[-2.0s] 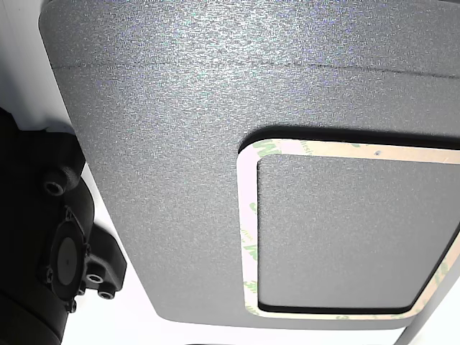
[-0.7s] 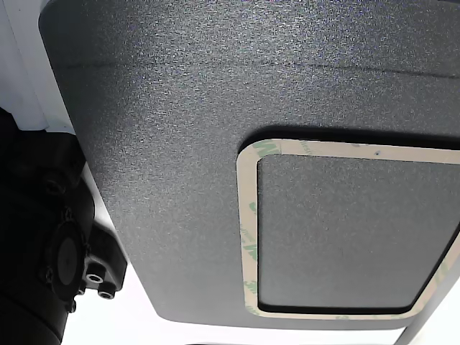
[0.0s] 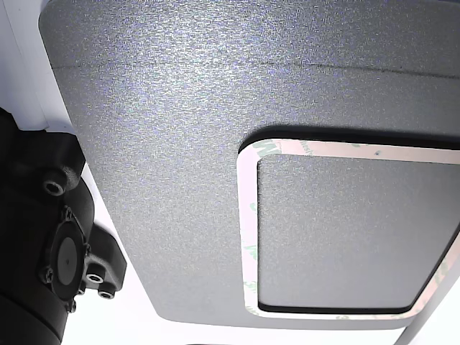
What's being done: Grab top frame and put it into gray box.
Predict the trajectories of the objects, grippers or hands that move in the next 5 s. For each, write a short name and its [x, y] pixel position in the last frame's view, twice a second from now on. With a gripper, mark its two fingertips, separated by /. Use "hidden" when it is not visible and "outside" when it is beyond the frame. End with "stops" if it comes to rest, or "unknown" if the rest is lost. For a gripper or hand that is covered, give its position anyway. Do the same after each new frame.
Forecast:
rectangular frame with adhesive backing: [358, 230] [358, 230] [358, 230] [358, 230] [358, 230] [358, 230] [358, 230] [358, 230] [359, 280] [359, 330] hidden
black robot gripper: outside outside outside [457, 239]/[459, 241] [450, 229]/[459, 232] [453, 211]/[459, 214] [456, 201]/[459, 203] [457, 197]/[459, 199] outside outside outside

